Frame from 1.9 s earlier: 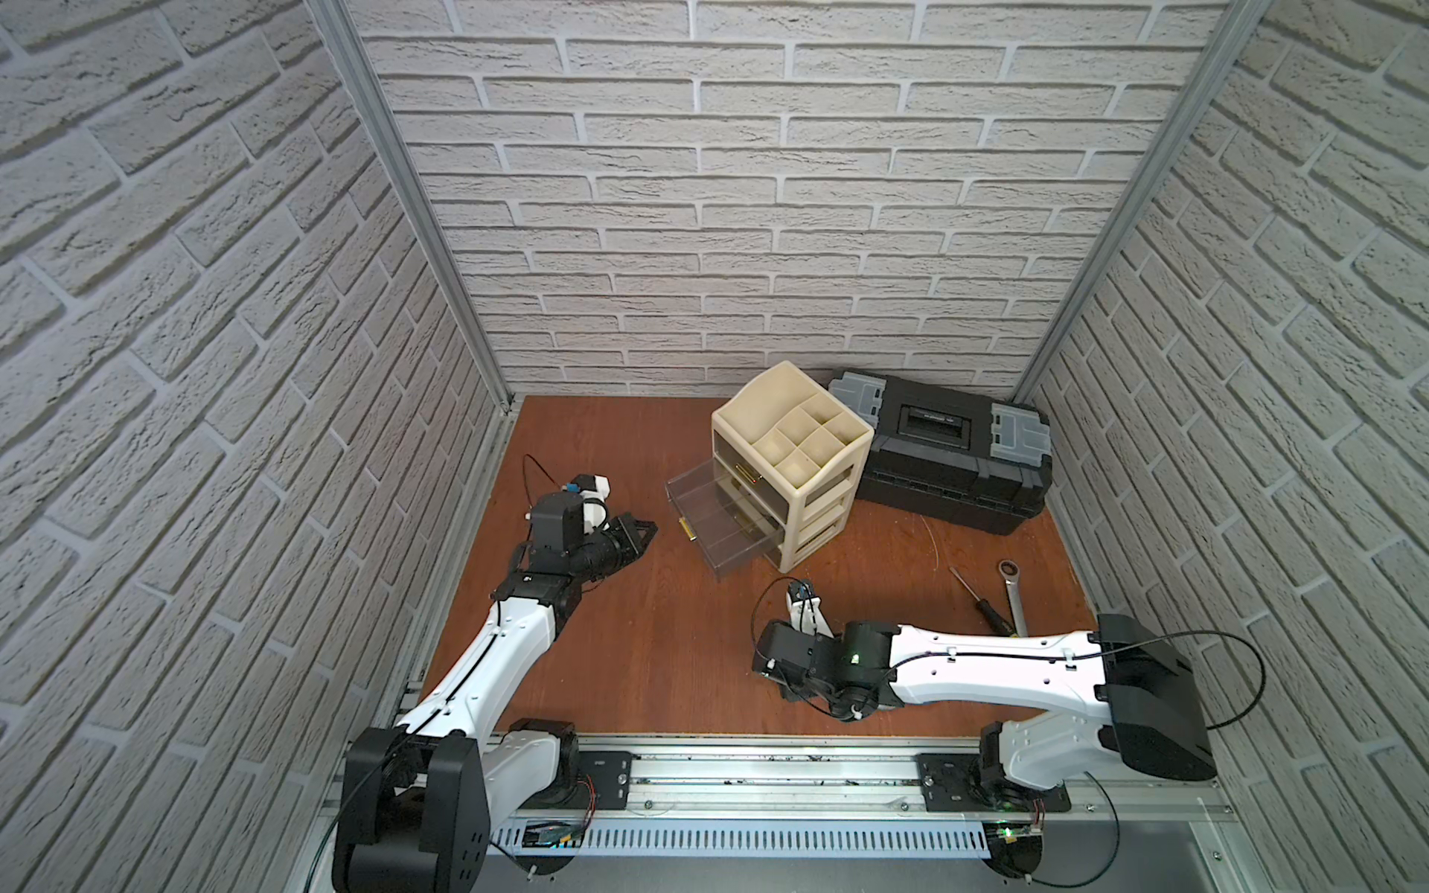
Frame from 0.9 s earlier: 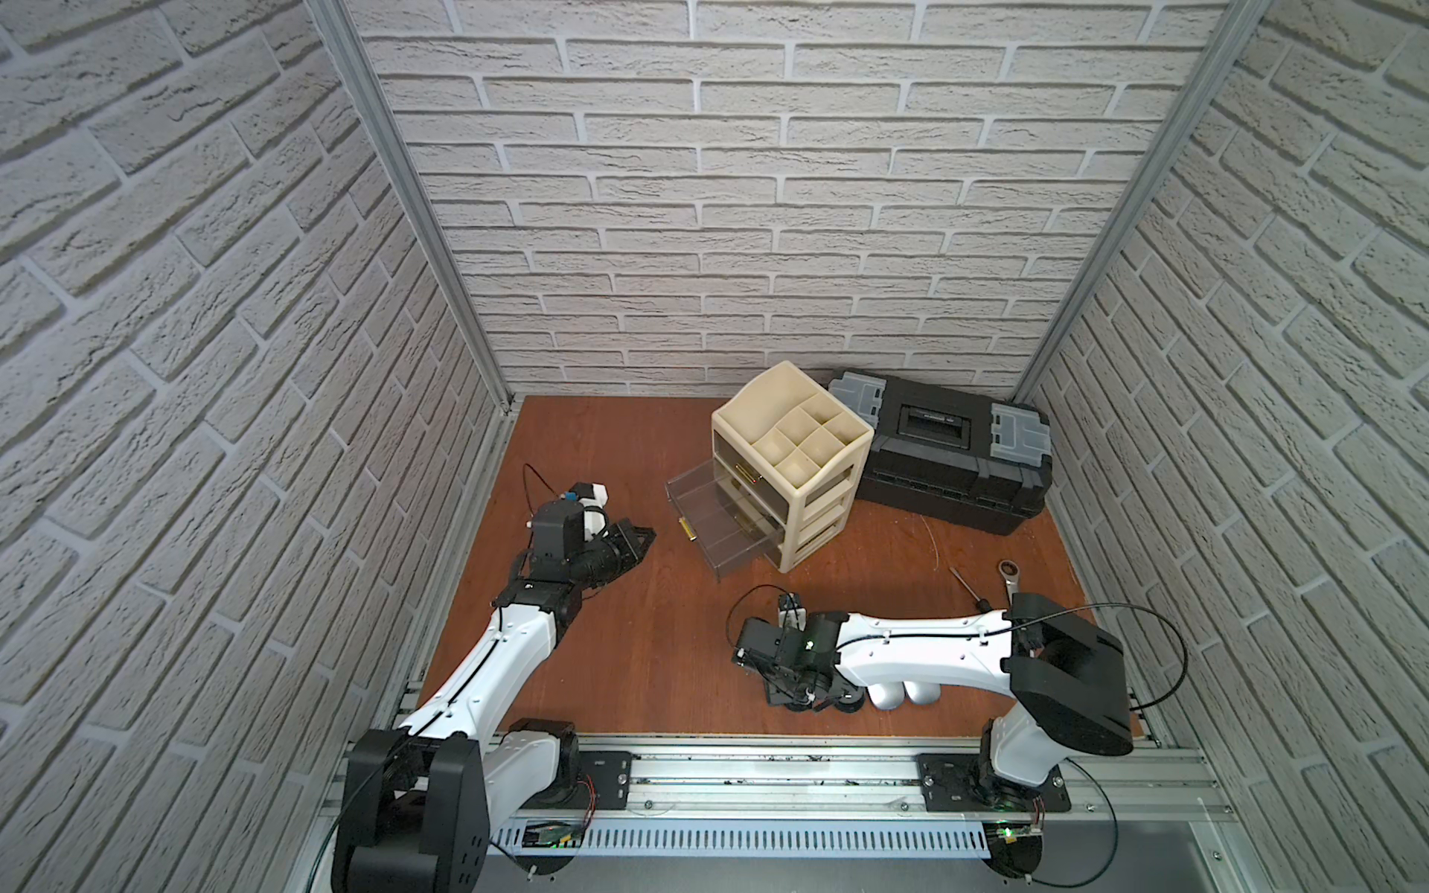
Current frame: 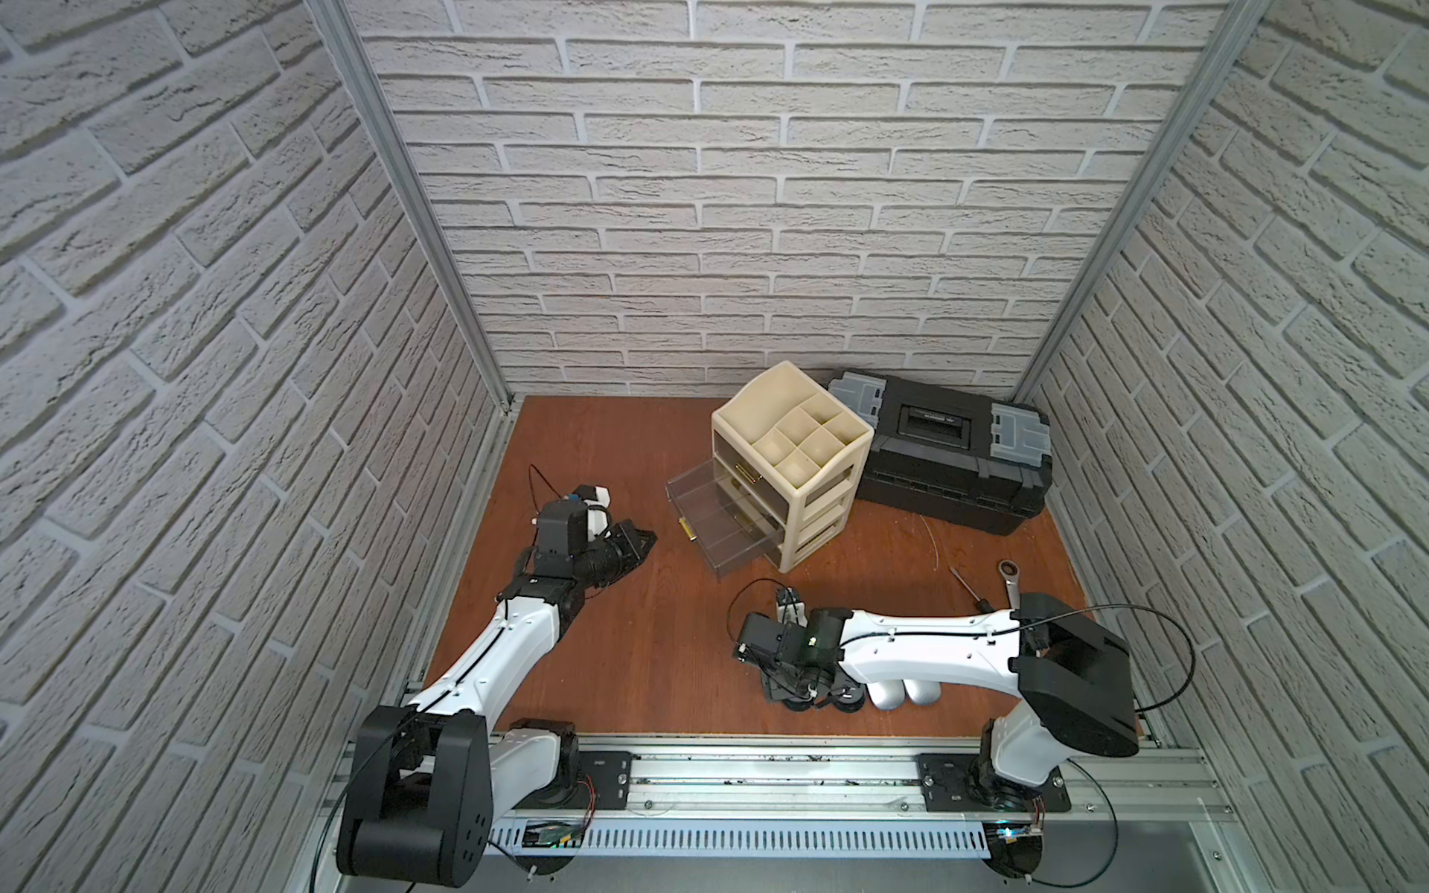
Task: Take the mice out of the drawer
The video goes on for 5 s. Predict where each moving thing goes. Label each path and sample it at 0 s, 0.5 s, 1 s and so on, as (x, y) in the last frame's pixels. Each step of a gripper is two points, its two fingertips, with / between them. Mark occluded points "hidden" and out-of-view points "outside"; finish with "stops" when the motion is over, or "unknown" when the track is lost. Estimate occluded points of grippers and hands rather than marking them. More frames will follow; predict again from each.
translucent drawer with yellow handle: (721, 513) (721, 513) (721, 513) (731, 511) (746, 506) (768, 498) (784, 491) stops
robot's left gripper: (653, 538)/(654, 537) (658, 540)/(659, 539) (665, 534)/(666, 533) (692, 528)/(693, 527) (708, 512)/(709, 511) (730, 500)/(731, 499) (744, 497)/(745, 496) (755, 501)/(757, 501) (727, 502)/(738, 496) (704, 526)/(718, 511) (721, 536)/(735, 519)
robot's right gripper: (772, 678)/(816, 671) (766, 640)/(807, 624) (777, 515)/(817, 500) (813, 423)/(850, 415) (825, 403)/(857, 400) (823, 408)/(847, 407) (821, 411)/(844, 409) (831, 406)/(857, 404) (845, 394)/(871, 387) (795, 460)/(812, 448) (795, 483)/(809, 472)

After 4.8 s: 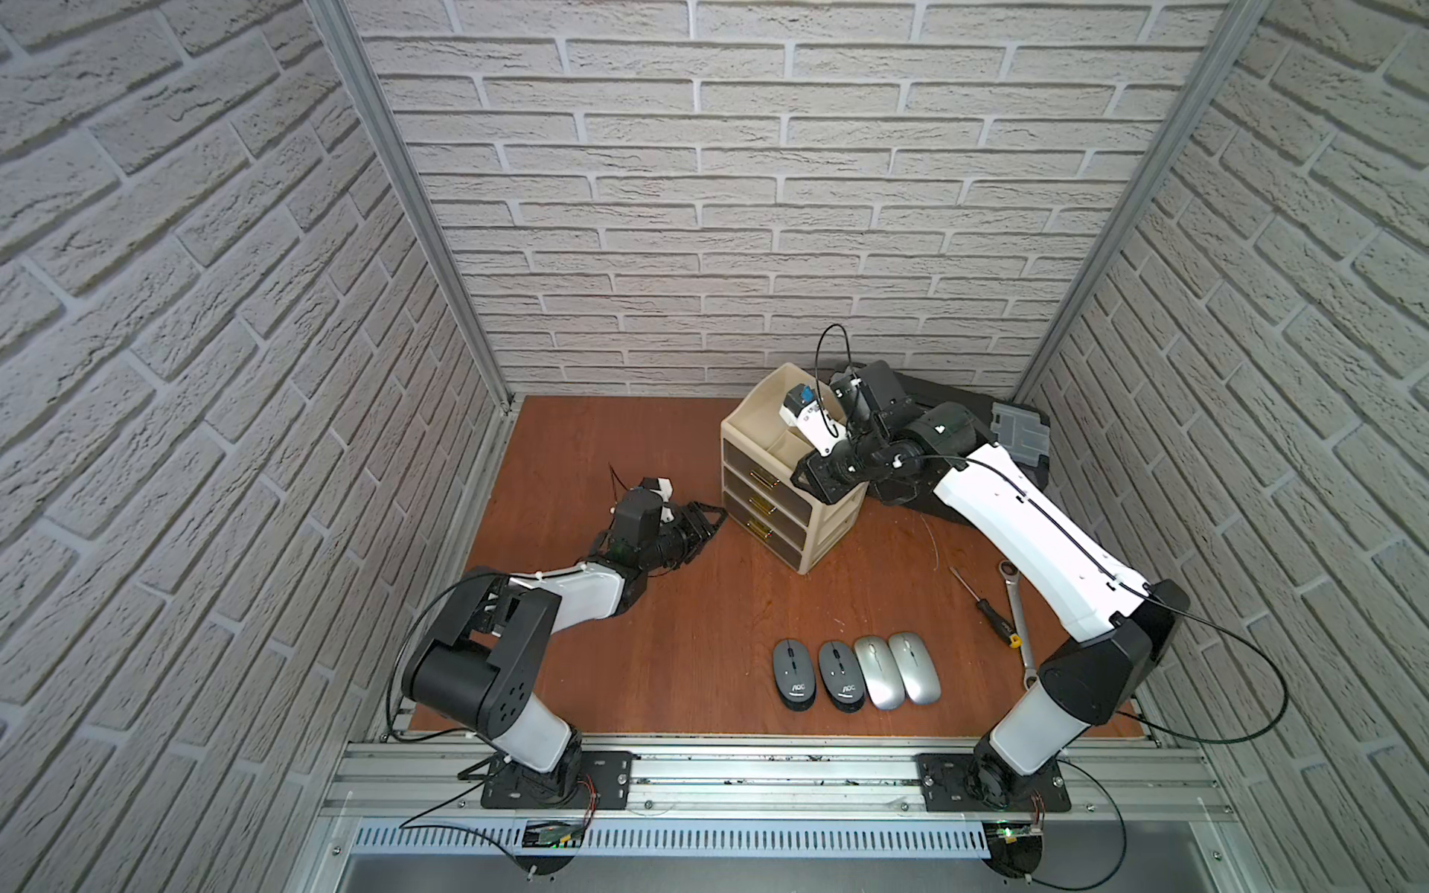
translucent drawer with yellow handle: (793, 518) (793, 518) (794, 518) (798, 517) (799, 516) (792, 520) (773, 530) (755, 541) (744, 547) stops
robot's left gripper: (712, 530)/(727, 513) (735, 534)/(746, 520) (751, 529)/(758, 519) (757, 525)/(761, 516) (760, 520)/(762, 515) (754, 526)/(756, 522) (735, 540)/(736, 535) (715, 557)/(717, 553) (695, 575)/(698, 571) (676, 561)/(681, 554) (653, 545)/(660, 538)
robot's right gripper: (793, 482)/(809, 470) (794, 485)/(802, 478) (797, 485)/(801, 481) (797, 484)/(802, 480) (798, 483)/(803, 479) (799, 483)/(804, 479) (800, 482)/(805, 478) (800, 482)/(804, 478) (796, 485)/(803, 479) (792, 479)/(811, 461) (731, 523)/(745, 504)

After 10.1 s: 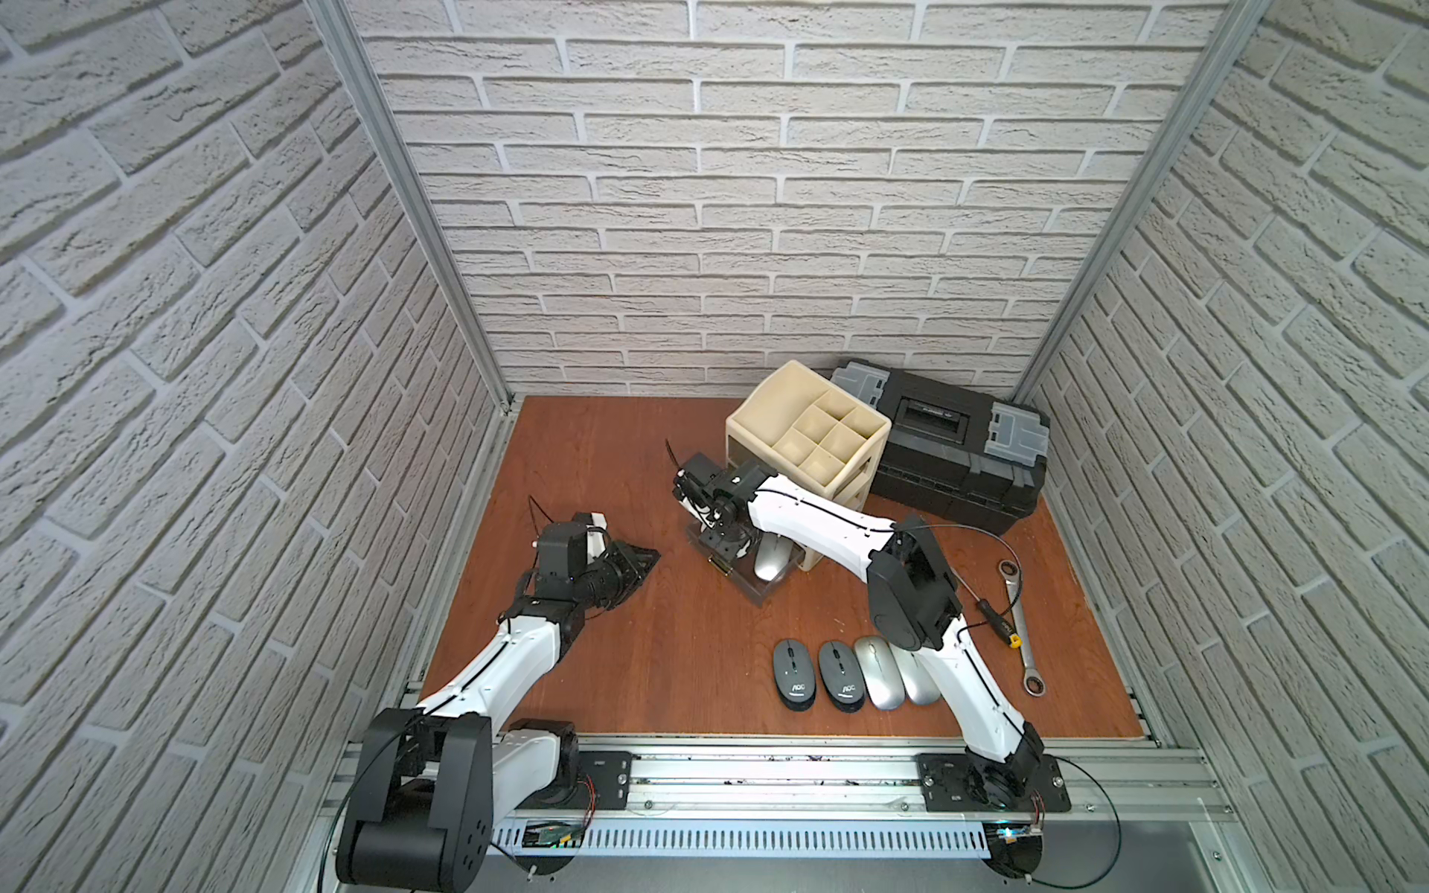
white mouse: (735, 538) (735, 536) hidden hidden (753, 668) (758, 671) (762, 673) (769, 673) (779, 671) stops
dark grey mouse: (793, 674) (793, 674) (793, 674) (793, 674) (794, 674) (800, 673) (806, 672) (814, 671) (824, 670) stops
dark grey mouse: (842, 674) (842, 674) (842, 674) (842, 674) (842, 674) (845, 674) (848, 674) (854, 674) (864, 674) stops
silver mouse: (880, 672) (880, 672) (880, 672) (880, 672) (880, 672) (883, 672) (885, 672) (892, 671) (902, 670) stops
silver mouse: (915, 668) (915, 668) (915, 668) (915, 668) (916, 668) (919, 668) (921, 668) (928, 667) (937, 666) stops
robot's left gripper: (653, 560)/(658, 554) (653, 560)/(658, 554) (654, 545)/(659, 540) (651, 537)/(660, 534) (672, 610)/(702, 625) (662, 659)/(690, 688) (661, 647)/(694, 673) (670, 636)/(701, 660) stops
robot's right gripper: (721, 551)/(740, 526) (729, 544)/(749, 517) (750, 570)/(782, 550) (742, 655)/(777, 641) (726, 675)/(761, 664) (728, 681)/(763, 671) (740, 682)/(774, 674) (764, 677)/(799, 675) (764, 674)/(805, 670) (760, 666)/(787, 661) (756, 663)/(758, 663)

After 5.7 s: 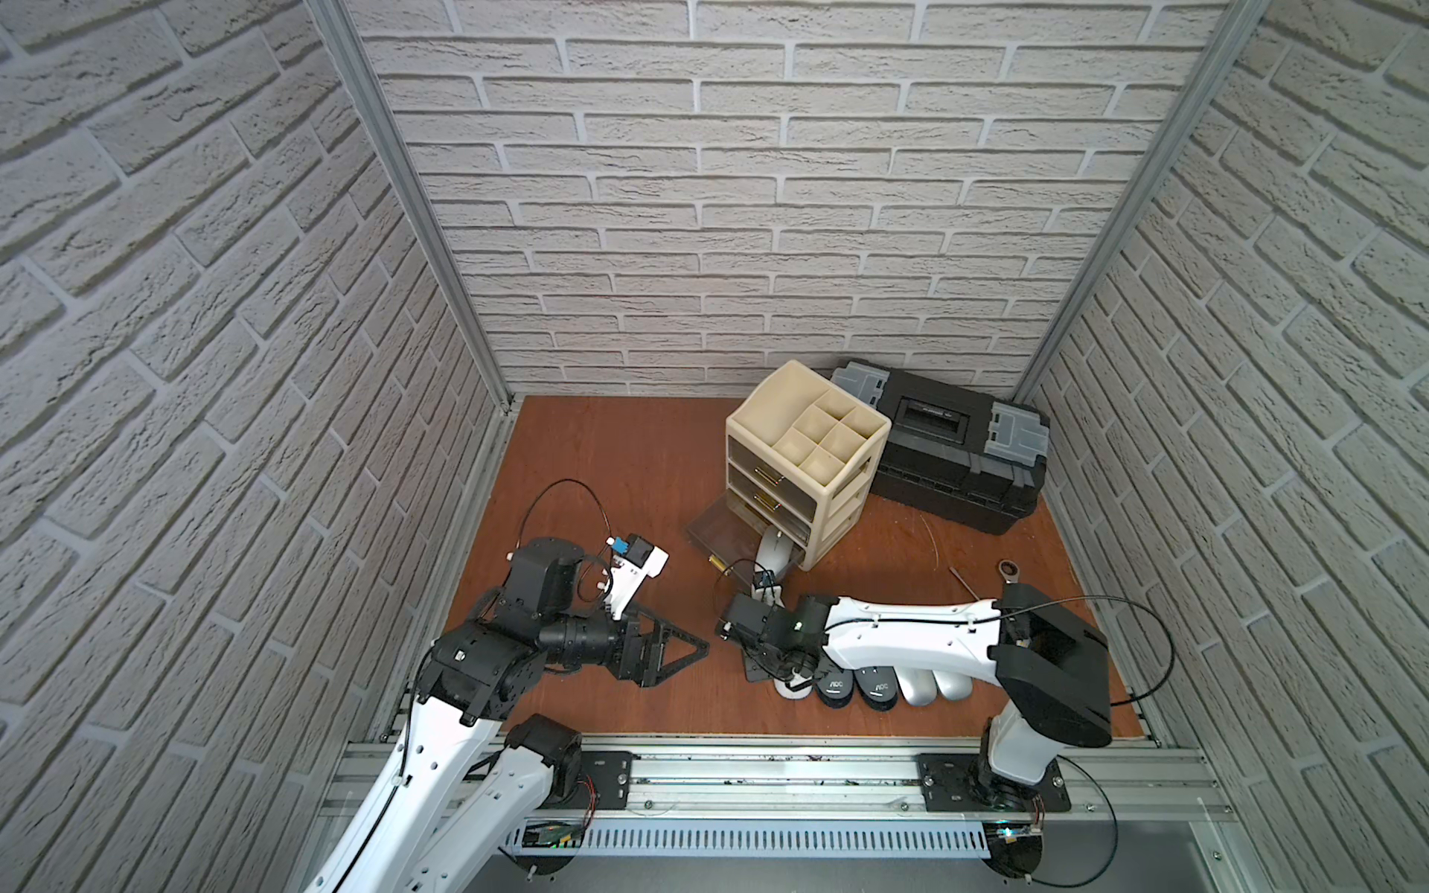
robot's left gripper: (675, 628)/(707, 648) (668, 592)/(709, 603) (648, 568)/(692, 560) (627, 562)/(670, 545) stops
robot's right gripper: (763, 657)/(765, 657) (741, 586)/(743, 585) (748, 538)/(750, 537) (775, 540)/(776, 539) (785, 538)/(786, 537) (778, 539)/(779, 538) (764, 542)/(766, 541) (787, 550)/(788, 548) (792, 550)/(793, 549) (780, 540)/(781, 539) (778, 531)/(779, 530)

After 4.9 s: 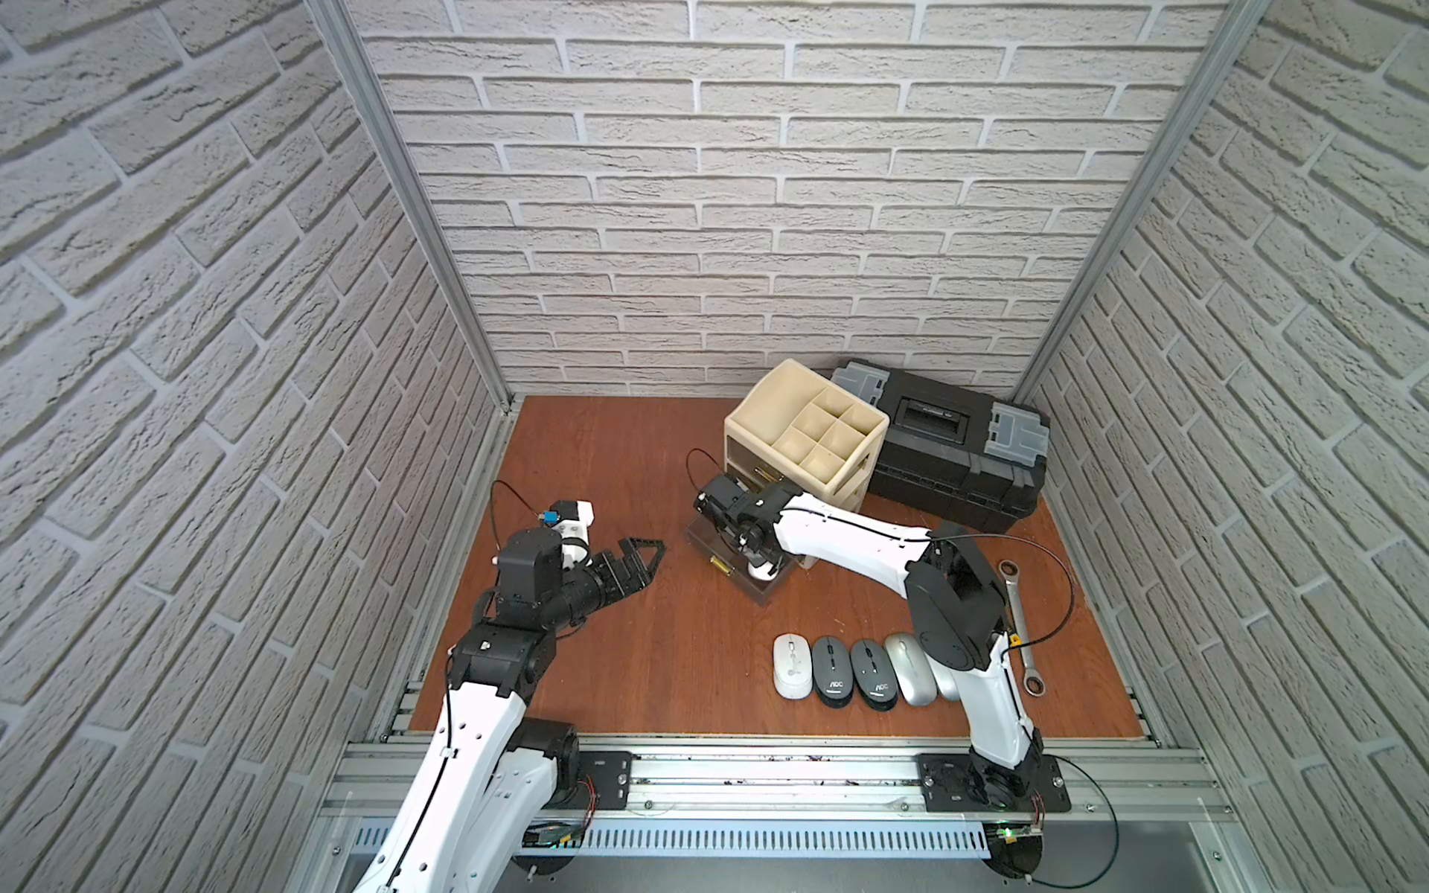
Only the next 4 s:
robot's right gripper: (774, 530)/(776, 529) (787, 547)/(789, 546) (786, 549)/(788, 548) (771, 541)/(772, 540) (754, 545)/(769, 533) (744, 558)/(771, 541) stops

